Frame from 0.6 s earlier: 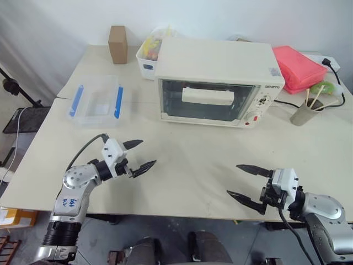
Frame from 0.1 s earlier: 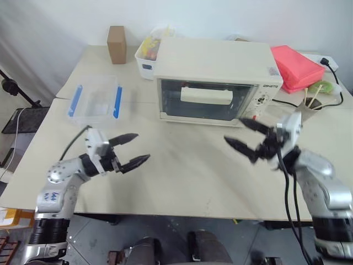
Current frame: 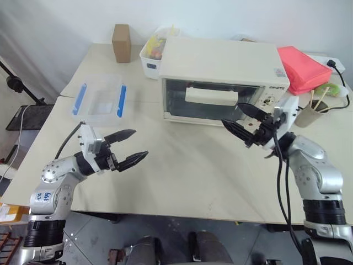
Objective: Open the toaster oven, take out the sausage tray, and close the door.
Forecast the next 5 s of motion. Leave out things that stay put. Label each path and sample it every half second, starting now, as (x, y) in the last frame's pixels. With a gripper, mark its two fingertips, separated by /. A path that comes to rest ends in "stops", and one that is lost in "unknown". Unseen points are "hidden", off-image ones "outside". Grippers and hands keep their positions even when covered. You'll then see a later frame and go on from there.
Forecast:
glass toaster oven door with white handle: (209, 102) (206, 110) (202, 118) (205, 129) (205, 141) (200, 143) (199, 142) (198, 142) stops
metal baking tray: hidden hidden (205, 83) (210, 84) (211, 84) (206, 84) (204, 83) (203, 83) (202, 82) (201, 100) (202, 123)
red sausage: hidden hidden (185, 81) (190, 82) (191, 82) (185, 82) (184, 82) (183, 81) (182, 81) (183, 97) (182, 122)
red sausage: hidden hidden hidden hidden hidden hidden hidden hidden hidden (213, 96) (215, 117)
left gripper: (136, 131)/(148, 152) (146, 116)/(153, 129) (155, 101)/(158, 105) (167, 111)/(168, 112) (171, 133)/(172, 134) (165, 137)/(172, 146) (157, 125)/(172, 143) (160, 107)/(175, 124) (163, 89)/(179, 106) (162, 87)/(178, 103) (158, 98)/(169, 110)
right gripper: (237, 104)/(222, 120) (232, 114)/(218, 135) (227, 123)/(214, 149) (241, 138)/(227, 163) (261, 139)/(244, 162) (240, 115)/(222, 132) (210, 102)/(198, 112) (205, 96)/(198, 103) (200, 91)/(199, 94) (198, 111)/(199, 114) (200, 135)/(202, 140)

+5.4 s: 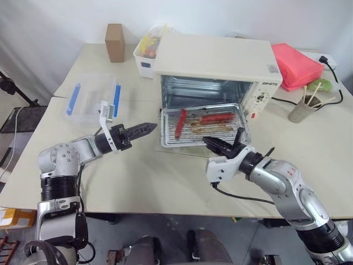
glass toaster oven door with white handle: (197, 140) (197, 140) (197, 140) (198, 140) (200, 140) (200, 141) (200, 140) (200, 139) (211, 99) (216, 101) (224, 103)
metal baking tray: (205, 125) (189, 126) (190, 127) (186, 128) (186, 128) (163, 139) (125, 138) (106, 144) (116, 146) (166, 151) (200, 156)
red sausage: (180, 124) (156, 128) (163, 129) (173, 131) (175, 131) (160, 143) (128, 140) (106, 147) (116, 149) (166, 152) (201, 158)
red sausage: (217, 118) (200, 118) (200, 118) (197, 119) (197, 119) (188, 146) (148, 125) (130, 128) (140, 134) (188, 149) (221, 165)
left gripper: (157, 124)/(154, 128) (158, 120)/(157, 124) (151, 118)/(149, 123) (163, 126)/(162, 130) (165, 125)/(164, 129) (143, 139)/(142, 142) (109, 144)/(109, 148) (94, 153)/(94, 157) (103, 155)/(103, 158) (147, 152)/(145, 155) (181, 150)/(179, 153)
right gripper: (202, 138)/(205, 144) (190, 139)/(192, 145) (190, 140)/(193, 146) (188, 141)/(191, 146) (188, 140)/(189, 145) (222, 135)/(215, 149) (253, 144)/(252, 146) (234, 153)/(235, 156) (251, 104)/(249, 107) (269, 136)/(259, 158) (282, 166)/(269, 191)

